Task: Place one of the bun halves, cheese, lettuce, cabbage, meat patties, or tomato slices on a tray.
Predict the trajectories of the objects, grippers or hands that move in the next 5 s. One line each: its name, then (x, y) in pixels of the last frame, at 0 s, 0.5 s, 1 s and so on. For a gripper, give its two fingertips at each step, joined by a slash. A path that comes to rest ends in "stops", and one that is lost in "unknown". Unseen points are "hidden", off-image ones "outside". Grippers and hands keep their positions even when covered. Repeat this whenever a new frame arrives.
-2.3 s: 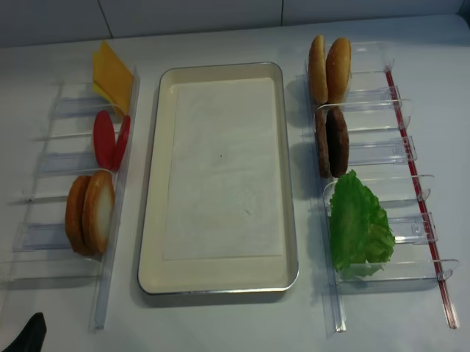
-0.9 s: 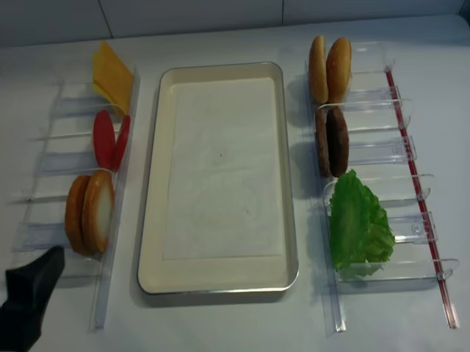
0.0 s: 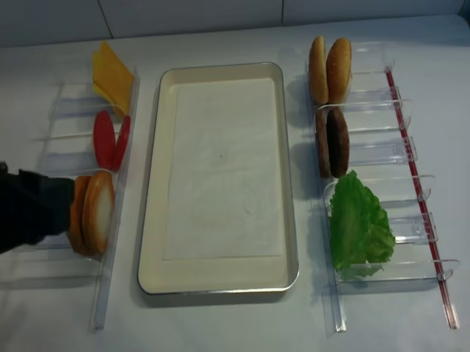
bun half with pale cut face: (98, 212) (98, 212) (98, 212) (98, 212) (98, 212) (98, 212) (98, 212) (98, 212) (96, 207) (117, 189) (154, 163)
black robot gripper: (73, 183)/(63, 209) (91, 185)/(65, 209) (99, 182)/(71, 196) (103, 193)/(78, 199) (106, 195)/(82, 199) (105, 195)/(82, 198) (104, 193)/(82, 197) (101, 193)/(82, 196) (98, 188)/(81, 190) (115, 167)/(100, 171) (145, 139)/(134, 146)

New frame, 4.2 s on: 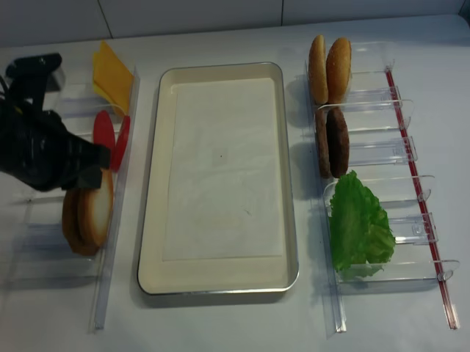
bun half with pale cut face: (95, 205) (132, 178) (169, 152) (193, 157) (211, 170) (226, 193) (229, 204) (227, 208) (224, 211) stops
black robot gripper: (97, 185)/(80, 186) (127, 156)/(114, 161) (157, 127)/(148, 135) (176, 134)/(170, 143) (199, 149)/(191, 156) (213, 172)/(206, 181) (214, 176)/(204, 185) (209, 168)/(195, 177) (204, 160)/(185, 169) (174, 162)/(151, 175) (128, 170)/(103, 190)

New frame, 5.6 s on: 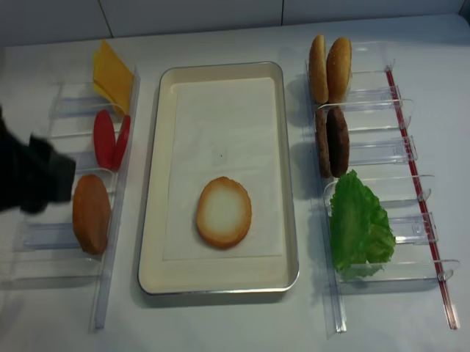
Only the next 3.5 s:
black robot gripper: (72, 180)/(44, 208) (50, 253)/(22, 264) (43, 309)/(2, 296) (43, 330)/(5, 316) (39, 326)/(3, 315) (34, 322)/(1, 313) (31, 319)/(0, 312) (28, 317)/(0, 312)

